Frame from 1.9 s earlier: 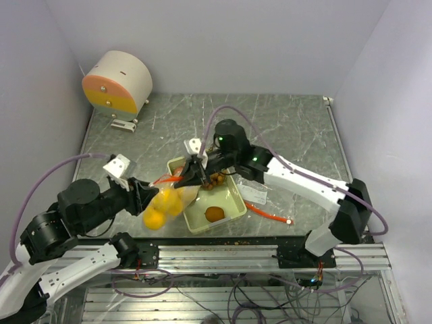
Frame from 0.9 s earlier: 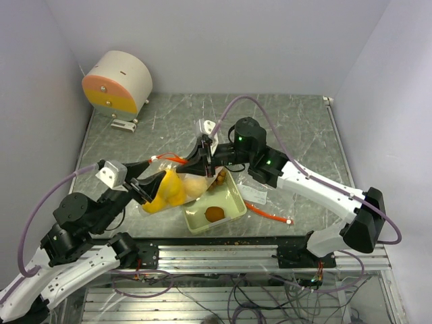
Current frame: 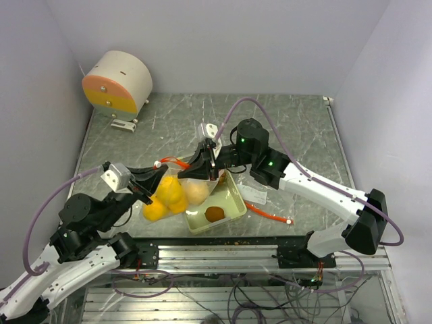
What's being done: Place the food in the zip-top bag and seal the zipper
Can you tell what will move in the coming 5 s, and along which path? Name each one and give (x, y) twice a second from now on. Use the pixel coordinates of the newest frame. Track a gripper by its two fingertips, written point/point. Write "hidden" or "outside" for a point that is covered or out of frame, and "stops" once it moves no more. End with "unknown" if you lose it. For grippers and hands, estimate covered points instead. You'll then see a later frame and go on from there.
zip-top bag of yellow fruit: (180, 190) (179, 191) (178, 192) (178, 192) (178, 192) (178, 192) (178, 192) (178, 193) (174, 195) (163, 195) (158, 193)
robot's left gripper: (167, 165)/(167, 165) (161, 169)/(161, 169) (170, 180)/(170, 180) (170, 181)/(170, 181) (170, 181)/(170, 181) (170, 182)/(170, 182) (170, 182)/(170, 182) (168, 182)/(168, 182) (156, 182)/(156, 182) (134, 176)/(134, 176) (125, 176)/(125, 176)
robot's right gripper: (177, 176)/(177, 175) (180, 177)/(181, 162) (179, 183)/(174, 165) (171, 183)/(165, 169) (166, 182)/(161, 172) (166, 181)/(162, 173) (164, 182)/(161, 175) (162, 181)/(161, 178) (170, 176)/(169, 173) (185, 168)/(184, 165) (192, 165)/(191, 162)

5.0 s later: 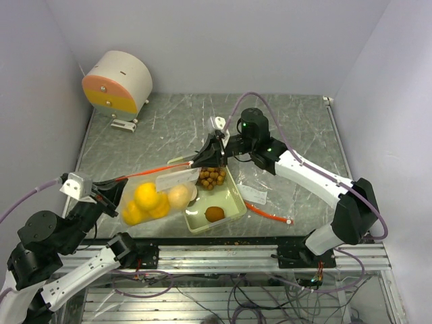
zip-top bag of yellow fruit: (158, 193) (135, 187) (120, 173) (128, 171) (108, 191) (98, 197) stops
clear zip-top bag with orange zipper: (271, 194) (271, 194) (271, 194) (271, 194) (271, 194) (271, 194) (271, 194) (271, 194) (271, 191) (253, 159) (239, 143)
robot's left gripper: (125, 176)/(125, 176) (99, 167)/(99, 167) (97, 151)/(97, 151) (112, 152)/(114, 151) (98, 171)/(123, 159) (117, 164)/(142, 158) (151, 165)/(175, 165) (157, 167)/(180, 168) (157, 168)/(179, 169) (182, 168)/(198, 173) (220, 161)/(230, 171)
robot's right gripper: (192, 165)/(191, 162) (197, 155)/(199, 140) (194, 151)/(203, 133) (195, 151)/(207, 137) (197, 157)/(210, 144) (209, 157)/(228, 150) (241, 156)/(264, 158) (238, 164)/(260, 167) (254, 168)/(254, 168) (251, 129)/(252, 129) (236, 125)/(236, 125)

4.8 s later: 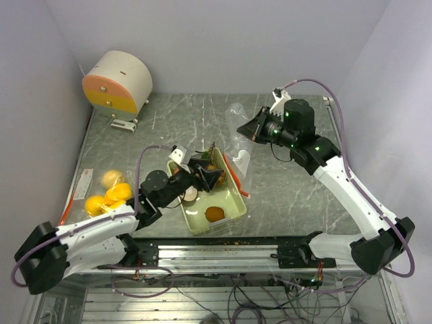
clear zip-top bag with orange zipper: (240, 148) (239, 132) (235, 125) (233, 124) (231, 125) (230, 126) (229, 126) (226, 123) (219, 130) (192, 139) (129, 153)
robot's left gripper: (210, 162)/(222, 171) (221, 165)/(228, 178) (220, 172)/(224, 183) (222, 166)/(227, 175) (226, 167)/(234, 176) (215, 154)/(231, 171) (219, 153)/(236, 170) (231, 157)/(231, 157) (206, 156)/(206, 156) (175, 164)/(175, 164) (146, 174)/(146, 174)
robot's right gripper: (238, 129)/(239, 130) (238, 114)/(238, 114) (235, 107)/(235, 107) (233, 109)/(233, 110) (232, 110)/(232, 110) (232, 115)/(232, 115) (231, 119)/(231, 120) (230, 123)/(230, 123) (230, 121)/(235, 124) (233, 138)/(248, 130) (188, 175)/(198, 158)

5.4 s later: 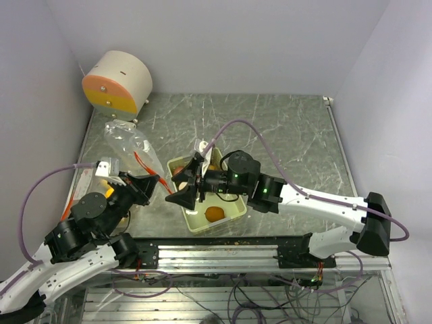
clear zip-top bag with orange zipper: (138, 155) (139, 158) (138, 166) (154, 190) (167, 193) (165, 186) (162, 180) (157, 179) (159, 172) (162, 172) (155, 177)
robot's left gripper: (158, 175)/(158, 175) (158, 177)/(158, 177) (159, 178)/(159, 178) (158, 179)/(159, 179) (165, 180)/(166, 181) (159, 180)/(159, 180) (152, 185)/(152, 185) (137, 184)/(137, 184) (149, 179)/(161, 179) (161, 178)/(161, 178) (140, 180)/(140, 180)
robot's right gripper: (166, 197)/(171, 179) (162, 195)/(166, 183) (166, 185)/(166, 184) (167, 193)/(167, 192) (167, 196)/(167, 195) (172, 185)/(173, 184) (186, 161)/(187, 160) (193, 165)/(194, 165) (177, 166)/(178, 165) (179, 166)/(179, 165) (193, 163)/(194, 163)

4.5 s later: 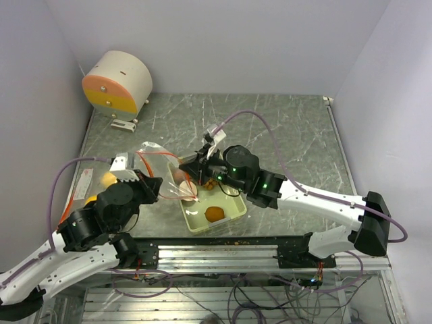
clear zip-top bag with orange zipper: (162, 172) (154, 177) (158, 183) (156, 183) (153, 184) (149, 184) (150, 184) (153, 184) (156, 183) (160, 181) (167, 179)
bunch of brown longans: (208, 173) (208, 173) (208, 173) (208, 173) (208, 173) (207, 173) (210, 169) (212, 167) (204, 192) (196, 208) (182, 206)
robot's left gripper: (161, 178)/(161, 178) (140, 180)/(140, 180) (152, 187)/(152, 187) (147, 185)/(147, 185) (145, 185)/(145, 185) (143, 186)/(143, 186) (144, 185)/(144, 185) (150, 184)/(150, 184) (154, 182)/(154, 182) (160, 180)/(160, 180) (168, 179)/(168, 179)
robot's right gripper: (180, 165)/(181, 164) (193, 164)/(194, 164) (185, 171)/(200, 159) (212, 151)/(228, 150) (205, 155)/(220, 153) (202, 159)/(214, 158) (206, 158)/(208, 157) (210, 152)/(212, 151) (196, 177)/(196, 175) (182, 196)/(180, 194) (166, 199)/(164, 198)

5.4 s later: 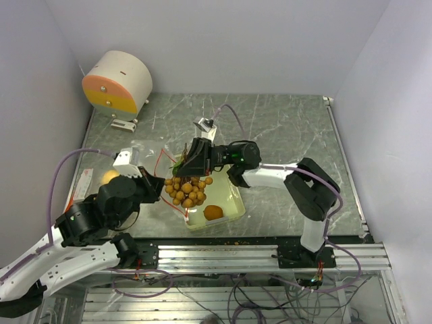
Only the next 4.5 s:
clear zip-top bag with orange zipper: (163, 178) (168, 181) (173, 187) (177, 191) (179, 189) (181, 189) (182, 190) (175, 183) (152, 187) (149, 194)
bunch of brown longans: (186, 185) (177, 176) (173, 175) (176, 181) (179, 179) (180, 181) (182, 184) (175, 181) (156, 185) (147, 194)
robot's left gripper: (164, 180)/(164, 180) (165, 181)/(165, 181) (164, 185)/(164, 185) (165, 183)/(165, 183) (173, 181)/(173, 181) (172, 180)/(172, 180) (171, 179)/(171, 179) (164, 176)/(164, 176) (134, 175)/(134, 175) (136, 180)/(136, 180)
robot's right gripper: (174, 174)/(173, 173) (173, 161)/(173, 159) (167, 158)/(169, 157) (172, 169)/(174, 168) (170, 165)/(173, 163) (169, 176)/(187, 166) (185, 167)/(202, 156) (197, 162)/(197, 162) (171, 170)/(181, 157) (189, 168)/(206, 152)

